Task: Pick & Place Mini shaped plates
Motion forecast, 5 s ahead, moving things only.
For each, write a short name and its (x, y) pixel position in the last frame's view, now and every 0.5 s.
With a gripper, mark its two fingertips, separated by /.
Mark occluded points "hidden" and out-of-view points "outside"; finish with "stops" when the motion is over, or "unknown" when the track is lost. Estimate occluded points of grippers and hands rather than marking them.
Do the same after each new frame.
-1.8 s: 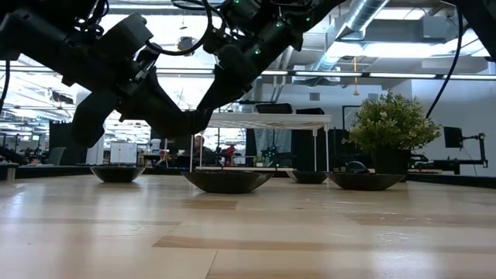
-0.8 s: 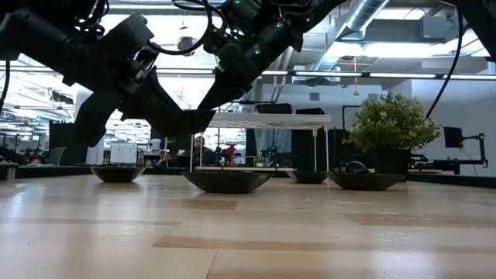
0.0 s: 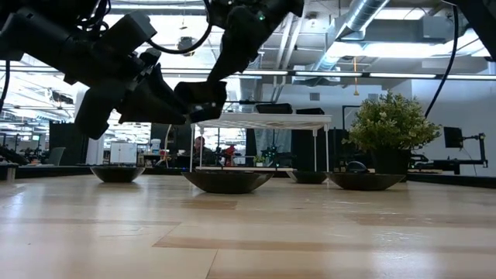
small black square dish: (201, 102) (226, 86) (246, 75) (261, 81) (272, 91) (274, 108) stops
robot's left gripper: (187, 154)/(183, 165) (187, 154)/(183, 166) (187, 153)/(184, 164) (187, 153)/(184, 164) (187, 154)/(184, 164) (187, 154)/(184, 164) (187, 154)/(185, 163) (186, 150)/(185, 160) (162, 164)/(161, 168) (121, 183)/(116, 191) (122, 195)/(117, 202)
robot's right gripper: (210, 81)/(210, 81) (228, 69)/(228, 69) (251, 63)/(251, 63) (277, 75)/(277, 75) (281, 79)/(281, 79) (279, 84)/(281, 86) (294, 42)/(296, 44) (302, 50)/(302, 52) (327, 94)/(326, 95) (325, 106)/(324, 106) (325, 107)/(324, 108)

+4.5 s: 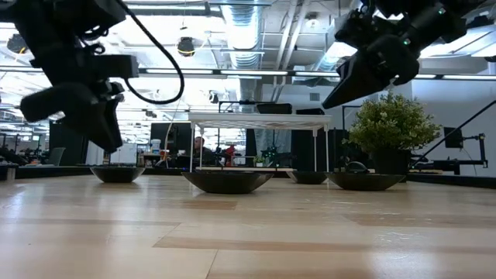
shallow black mini plate: (118, 174) (118, 174) (118, 174) (117, 174) (120, 172) (133, 161) (154, 136) (176, 113) (198, 90) (208, 84) (230, 97)
robot's left gripper: (121, 183)/(116, 191) (122, 195)/(117, 202) (123, 199)/(120, 206) (120, 204)/(117, 210) (119, 206)/(119, 207) (133, 189)/(133, 189) (156, 160)/(156, 160) (181, 131)/(181, 131) (195, 117)/(195, 117) (204, 110)/(204, 110) (226, 124)/(226, 124)

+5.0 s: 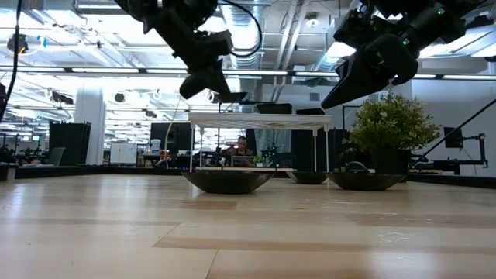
shallow black mini plate: (230, 97) (228, 102) (229, 104) (226, 112) stops
robot's left gripper: (226, 124)/(226, 124) (225, 128)/(225, 128) (225, 128)/(225, 128) (222, 138)/(222, 138) (223, 138)/(222, 138) (222, 131)/(222, 136) (212, 97)/(213, 97) (188, 90)/(184, 88) (191, 85)/(188, 82) stops
robot's right gripper: (324, 106)/(322, 106) (325, 107)/(323, 107) (325, 107)/(323, 107) (325, 106)/(323, 107) (325, 107)/(323, 107) (325, 107)/(323, 107) (333, 116)/(332, 116) (312, 140)/(312, 139) (276, 84)/(276, 83) (284, 117)/(282, 115) (299, 138)/(297, 135)

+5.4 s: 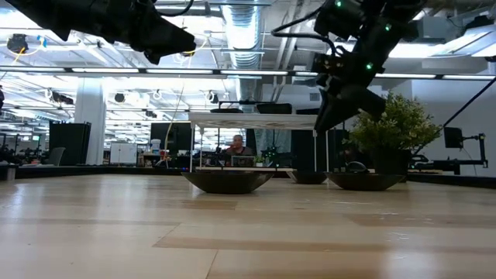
robot's left gripper: (193, 82)/(192, 78) (194, 81)/(192, 77) (194, 81)/(192, 77) (194, 80)/(192, 76) (194, 79)/(192, 76) (194, 77)/(193, 73) (195, 76)/(193, 72) (195, 72)/(194, 69) stops
robot's right gripper: (318, 133)/(316, 131) (323, 133)/(321, 131) (320, 97)/(319, 97) (316, 132)/(314, 130) (301, 134)/(299, 132) (303, 149)/(303, 147) (307, 154)/(306, 152) (304, 155)/(304, 151) (304, 171)/(301, 166) (310, 175)/(308, 171) (312, 175)/(312, 175)

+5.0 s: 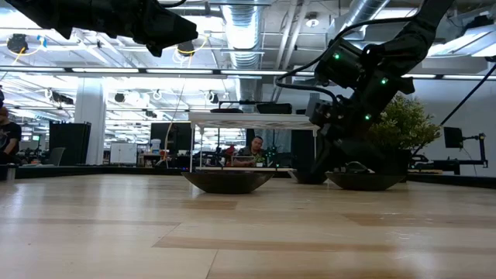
shallow black mini plate: (309, 177) (292, 157) (275, 137) (263, 122) (258, 114) (261, 105) (261, 86) (258, 79) (256, 73) (255, 68) (254, 64)
robot's left gripper: (196, 71)/(194, 67) (196, 70)/(194, 66) (204, 97)/(198, 102) (219, 114)/(213, 125) (224, 112)/(219, 123) (225, 128)/(219, 141) (224, 127)/(217, 141) (224, 124)/(216, 138) (222, 117)/(213, 131) (220, 116)/(216, 123) (217, 118)/(217, 120)
robot's right gripper: (312, 175)/(312, 175) (306, 164)/(306, 164) (283, 133)/(283, 133) (280, 116)/(280, 116) (279, 104)/(279, 104) (282, 94)/(282, 94) (286, 81)/(286, 81) (285, 71)/(285, 71) (285, 62)/(285, 62) (285, 54)/(285, 54) (287, 52)/(287, 52)

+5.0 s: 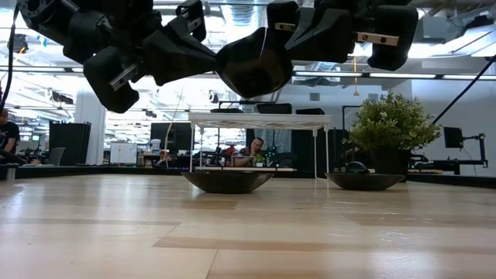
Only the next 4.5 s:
shallow black mini plate: (254, 64) (256, 50) (250, 46) (248, 46) (246, 47) (239, 56) (219, 60) (220, 60) (221, 91) (220, 84)
robot's left gripper: (217, 118)/(217, 120) (219, 109)/(218, 110) (218, 107)/(217, 109) (217, 108)/(217, 109) (218, 109)/(217, 110) (228, 108)/(227, 109) (206, 110)/(205, 111) (207, 97)/(207, 97) (206, 125)/(206, 126) (207, 119)/(207, 120)
robot's right gripper: (287, 52)/(287, 52) (281, 48)/(273, 47) (268, 48)/(251, 46) (256, 58)/(240, 53) (277, 54)/(257, 44) (311, 20)/(296, 21) (373, 57)/(349, 64) (373, 66)/(353, 78) (374, 62)/(354, 76) (373, 60)/(354, 75)

